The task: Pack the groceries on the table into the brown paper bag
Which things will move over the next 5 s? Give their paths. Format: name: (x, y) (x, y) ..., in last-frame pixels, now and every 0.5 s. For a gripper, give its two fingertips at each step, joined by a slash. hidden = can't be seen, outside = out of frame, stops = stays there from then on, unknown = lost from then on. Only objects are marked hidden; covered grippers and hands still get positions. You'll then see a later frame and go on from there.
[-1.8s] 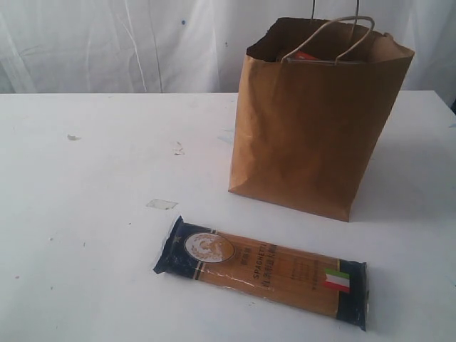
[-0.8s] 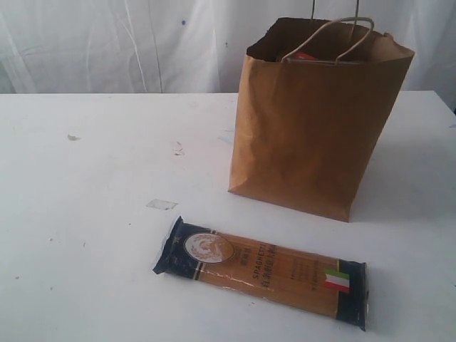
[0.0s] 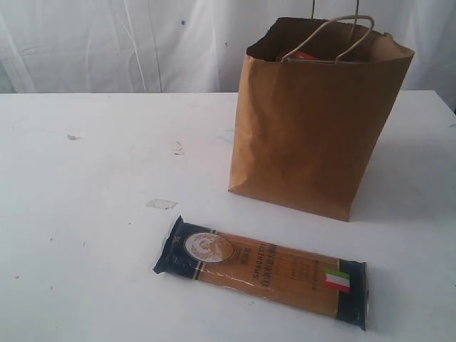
robot's right gripper: outside outside outside (422, 270)/(422, 270) (311, 274)/(311, 274) (226, 268)/(238, 211) (191, 251)/(211, 183) (172, 244)/(203, 179) (162, 241)/(216, 194) (207, 299)/(239, 236) (199, 260)/(230, 208)

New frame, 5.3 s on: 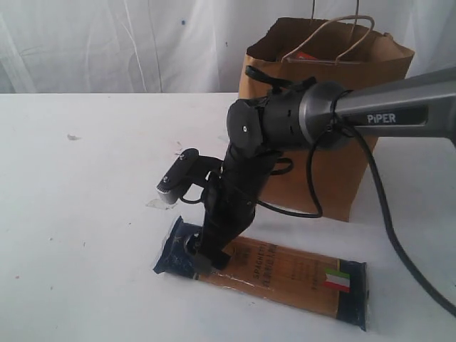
spaghetti packet: (262, 270) (262, 271) (265, 270) (266, 275) (266, 261) (279, 212) (292, 162) (337, 52) (385, 14) (394, 7) (354, 7)
robot's right gripper: (200, 276)/(228, 224) (199, 287)/(228, 237) (203, 281)/(225, 243) (208, 272)/(222, 252) (183, 239)/(199, 222) (181, 170)/(202, 153) (245, 204)/(267, 181) outside outside outside outside

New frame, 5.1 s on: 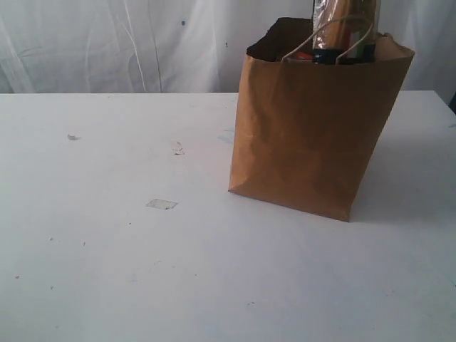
spaghetti packet: (346, 7) (336, 22) (338, 30) (337, 38) (330, 42) (328, 44) (327, 46) (326, 50) stops
robot's right gripper: outside outside outside outside outside outside outside (295, 10)/(335, 8) (296, 20)/(335, 13) outside outside

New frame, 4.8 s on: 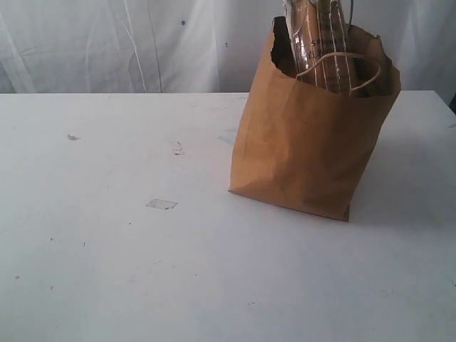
robot's right gripper: outside (439, 6)/(439, 6) outside outside outside outside outside outside stops

